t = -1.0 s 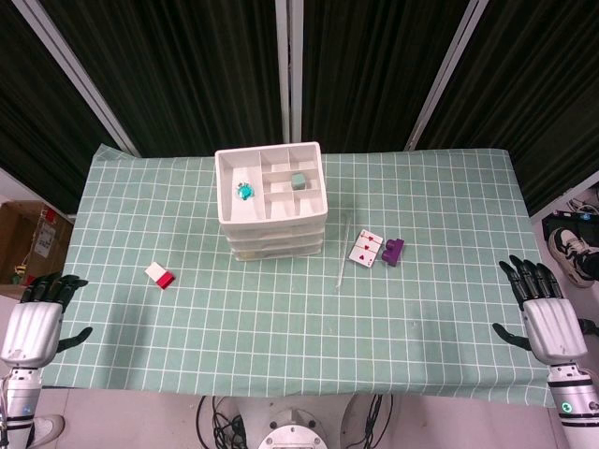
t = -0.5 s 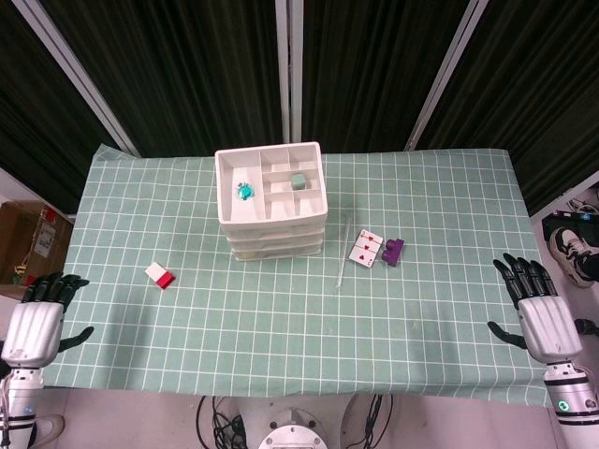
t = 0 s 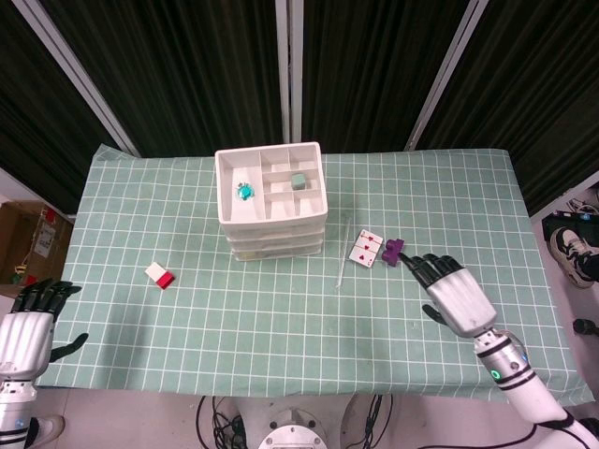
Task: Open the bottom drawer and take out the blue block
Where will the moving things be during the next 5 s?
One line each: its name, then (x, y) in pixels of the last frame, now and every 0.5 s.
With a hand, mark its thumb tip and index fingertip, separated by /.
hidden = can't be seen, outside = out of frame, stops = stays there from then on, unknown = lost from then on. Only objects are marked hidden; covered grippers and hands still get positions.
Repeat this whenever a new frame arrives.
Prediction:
left robot hand: (87, 335)/(81, 288) (81, 337)/(71, 291) (76, 335)/(66, 290) (74, 335)/(63, 290) (74, 336)/(62, 291) (74, 337)/(62, 292) (74, 337)/(62, 292) (75, 337)/(63, 292) (78, 336)/(66, 291) stops
right robot hand: (423, 306)/(400, 254) (328, 280)/(295, 257) (302, 272)/(276, 253) (292, 263)/(274, 247) (296, 255)/(285, 239) (301, 254)/(295, 236) (307, 259)/(303, 243) (308, 273)/(285, 255) (328, 270)/(300, 243) (322, 272)/(294, 236) (318, 273)/(292, 239)

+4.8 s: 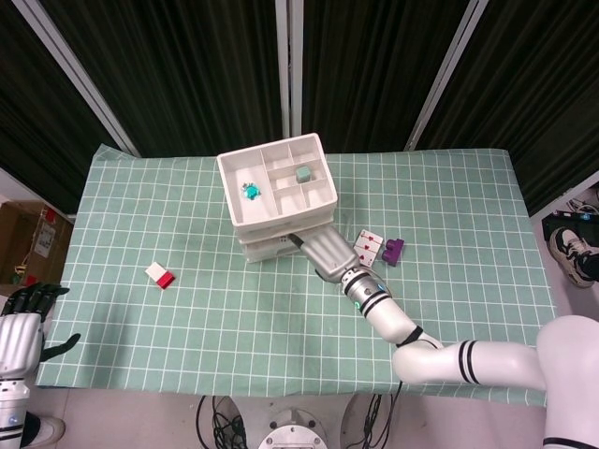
clear plastic drawer: (285, 234) (289, 241) (296, 259) (300, 269) (300, 269) (300, 269) (300, 269) (300, 267) stops
blue block: hidden (283, 239) (291, 256) (296, 268) (296, 268) (296, 268) (296, 268) (294, 266) (293, 262) (291, 299) (291, 327)
small white die: (284, 239) (288, 247) (298, 268) (303, 280) (303, 280) (303, 280) hidden hidden hidden hidden (306, 276)
right robot hand: (317, 271)/(289, 236) (320, 277)/(297, 244) (329, 294)/(308, 265) (336, 294)/(307, 259) (322, 288)/(294, 253) (304, 287)/(286, 257) (299, 281)/(288, 255) (298, 276)/(289, 256) (297, 271)/(288, 254) (295, 307)/(283, 292) (295, 334)/(279, 319)

